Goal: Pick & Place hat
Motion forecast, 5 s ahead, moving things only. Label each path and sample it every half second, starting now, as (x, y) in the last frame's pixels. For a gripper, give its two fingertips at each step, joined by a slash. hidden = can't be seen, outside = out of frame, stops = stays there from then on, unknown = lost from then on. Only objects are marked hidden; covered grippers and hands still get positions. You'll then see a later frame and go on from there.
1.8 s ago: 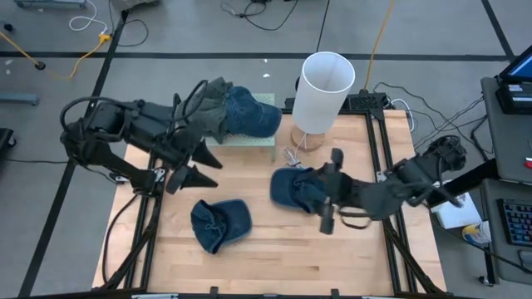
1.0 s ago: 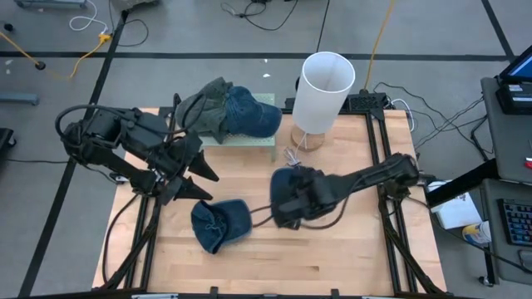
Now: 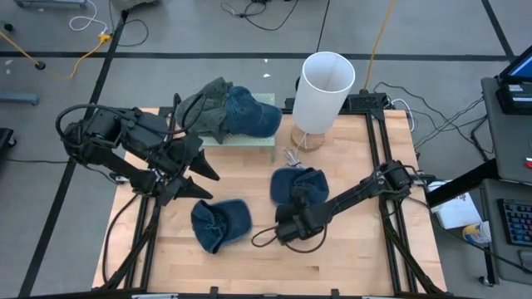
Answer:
blue denim cap: (299, 187) (299, 185) (299, 175) (299, 160) (308, 144) (316, 127) (319, 123) (318, 123) (308, 129) (290, 148) (258, 145)
robot's left gripper: (219, 179)/(213, 197) (219, 179)/(212, 197) (219, 180)/(212, 197) (220, 175)/(214, 193) (226, 156)/(219, 175) (240, 132)/(234, 156) (271, 139)/(262, 163) (270, 141)/(264, 153) (262, 135)/(261, 136) (248, 134)/(248, 134) (240, 122)/(239, 122)
robot's right gripper: (289, 208)/(291, 198) (290, 201)/(290, 199) (290, 203)/(290, 203) (308, 171)/(308, 171) (339, 160)/(339, 160) (349, 156)/(349, 156) (350, 152)/(350, 152) (350, 152)/(350, 151) (339, 157)/(339, 152) (320, 192)/(320, 177) (341, 217)/(337, 203)

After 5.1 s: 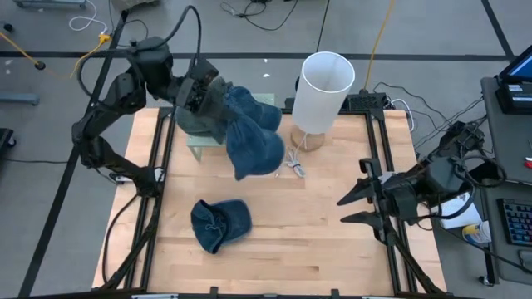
blue denim cap: (251, 145) (249, 114) (248, 93) (250, 102) (253, 110) stops
robot's left gripper: (239, 117)/(238, 117) (243, 94)/(242, 95) (246, 76)/(245, 77) (255, 94)/(254, 95) (244, 89)/(243, 90) (233, 96)/(233, 97) (228, 95)/(231, 103) (215, 86)/(224, 99) (206, 123)/(217, 131) (209, 158)/(216, 167) (204, 180)/(210, 192)
robot's right gripper: (342, 219)/(339, 204) (342, 218)/(339, 205) (339, 213)/(338, 200) (338, 210)/(337, 198) (337, 203)/(337, 190) stops

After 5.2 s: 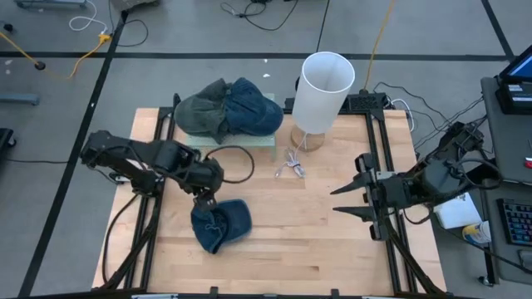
blue denim cap: (220, 224) (220, 224) (220, 224) (220, 224) (219, 228) (220, 241) (214, 248) (222, 242) (243, 231) (263, 221) (277, 222)
robot's left gripper: (202, 187)/(208, 198) (209, 194)/(214, 206) (216, 196)/(220, 208) (215, 198)/(219, 210) (218, 208)/(219, 209) (217, 221)/(218, 221) (217, 233)/(217, 233) (221, 220)/(220, 220) (240, 210)/(240, 210) (262, 206)/(262, 206) (263, 206)/(262, 204)
robot's right gripper: (334, 207)/(332, 194) (320, 216)/(318, 204) (314, 227)/(310, 209) (315, 226)/(311, 208) (318, 223)/(314, 204) (321, 221)/(316, 202) (325, 215)/(324, 194) (324, 210)/(323, 187) (308, 220)/(304, 198) (306, 230)/(302, 211) (307, 218)/(307, 218)

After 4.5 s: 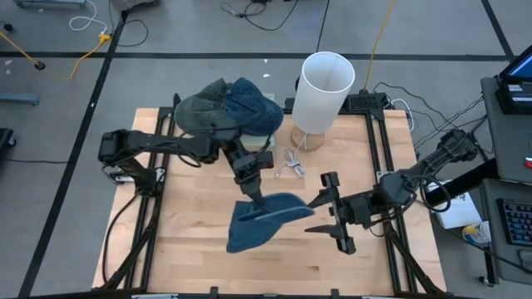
blue denim cap: (263, 221) (277, 222) (291, 222) (299, 210) (295, 182) (285, 161) (275, 155) (277, 161) (276, 153) (276, 149) (269, 139)
robot's left gripper: (262, 206)/(262, 206) (263, 206)/(262, 204) (264, 201)/(255, 198) (259, 176)/(245, 180) (233, 157)/(224, 168) (226, 161)/(219, 172) (239, 161)/(234, 169) (242, 172)/(234, 180) (250, 179)/(244, 187) (246, 176)/(242, 180) (242, 164)/(240, 165)
robot's right gripper: (306, 230)/(302, 211) (307, 218)/(307, 218) (337, 224)/(337, 224) (341, 202)/(341, 202) (336, 181)/(336, 180) (325, 156)/(325, 156) (313, 153)/(313, 153) (314, 157)/(314, 157) (313, 151)/(313, 151) stops

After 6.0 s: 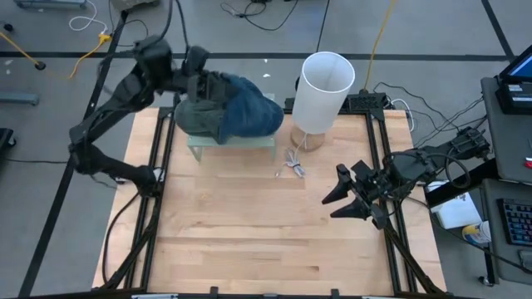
robot's left gripper: (240, 91)/(239, 91) (255, 74)/(255, 74) (248, 81)/(248, 81) (227, 94)/(229, 95) (225, 101)/(228, 102) (214, 95)/(229, 99) (199, 90)/(215, 100) (199, 117)/(204, 136) (210, 144)/(211, 165) (217, 161)/(215, 183) (217, 168)/(214, 190)
robot's right gripper: (331, 215)/(324, 203) (331, 215)/(324, 203) (332, 214)/(324, 201) (333, 212)/(325, 199) (334, 212)/(325, 200) (334, 212)/(325, 200) (325, 197)/(320, 183) (310, 195)/(309, 183) (313, 197)/(312, 186) (318, 197)/(317, 187) (325, 196)/(324, 186)

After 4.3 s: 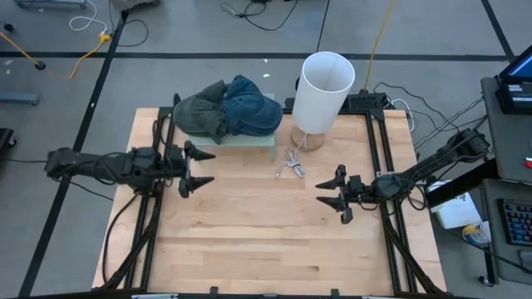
robot's left gripper: (216, 156)/(215, 178) (218, 167)/(215, 189) (217, 169)/(214, 191) (214, 167)/(212, 189) (207, 165)/(204, 187) (207, 164)/(204, 186) (207, 161)/(207, 182) stops
robot's right gripper: (316, 197)/(315, 187) (324, 196)/(323, 187) (329, 194)/(328, 184) (338, 188)/(337, 179) (341, 182)/(341, 173) (338, 181)/(339, 172) (336, 183)/(337, 174) (336, 177)/(337, 169) stops

